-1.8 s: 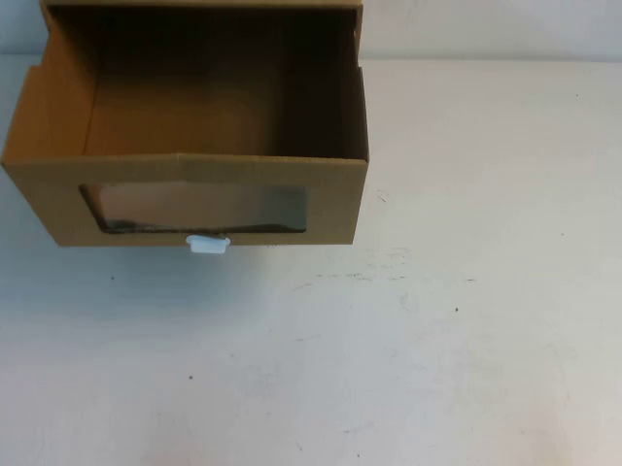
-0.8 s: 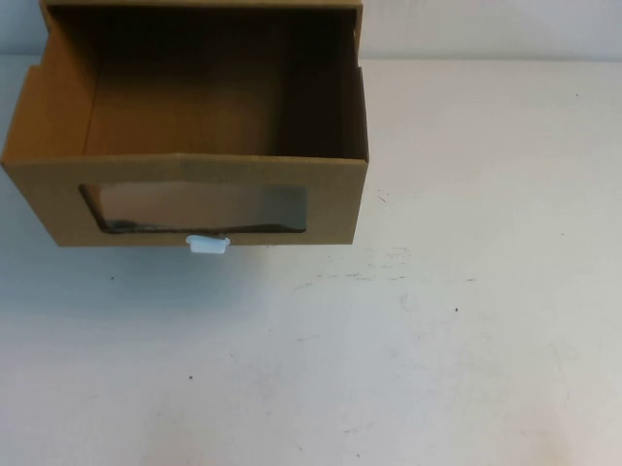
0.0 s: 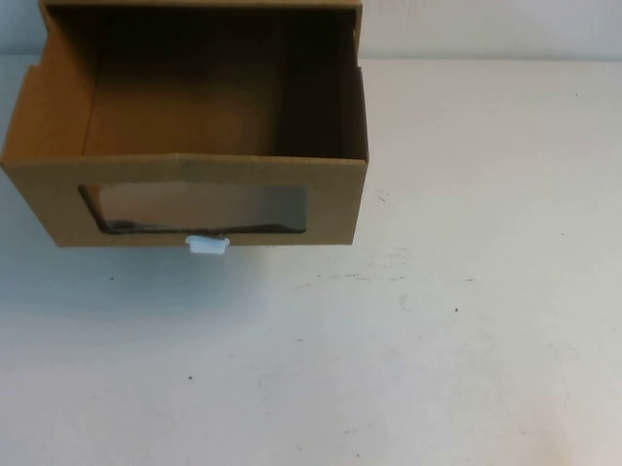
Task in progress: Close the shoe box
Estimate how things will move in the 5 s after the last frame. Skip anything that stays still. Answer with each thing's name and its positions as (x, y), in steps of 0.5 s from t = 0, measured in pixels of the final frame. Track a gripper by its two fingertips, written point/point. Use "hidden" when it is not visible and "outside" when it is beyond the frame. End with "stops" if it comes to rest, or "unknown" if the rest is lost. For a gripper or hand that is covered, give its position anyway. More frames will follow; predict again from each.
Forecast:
brown cardboard shoe box drawer with window: (191, 131) (191, 131) (191, 131) (191, 131) (191, 131) (191, 131) (191, 131) (191, 131) (194, 122) (198, 109) (202, 96)
right gripper: outside outside outside outside outside outside (336, 301)/(334, 253) (185, 282)/(203, 222) (168, 211)/(192, 168) (175, 168)/(197, 132) (181, 135)/(201, 103)

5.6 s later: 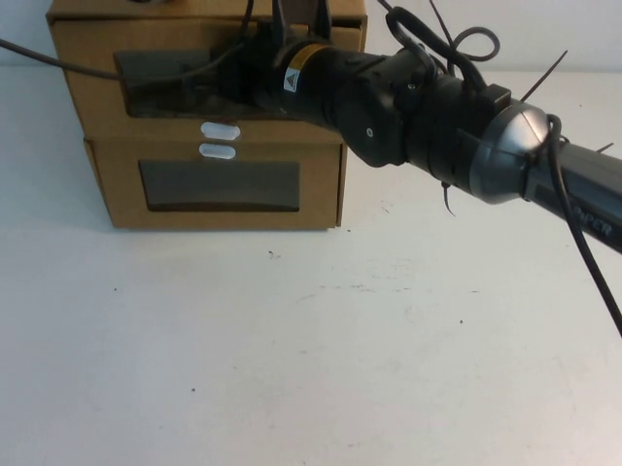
brown cardboard shoe box drawer with window: (207, 81) (207, 81) (205, 70) stops
right gripper: (189, 94)/(206, 68) (193, 95)/(210, 70) (210, 59)/(207, 36) outside outside (586, 405)/(602, 379) (603, 393)/(611, 378) (620, 381)/(620, 377) outside outside outside

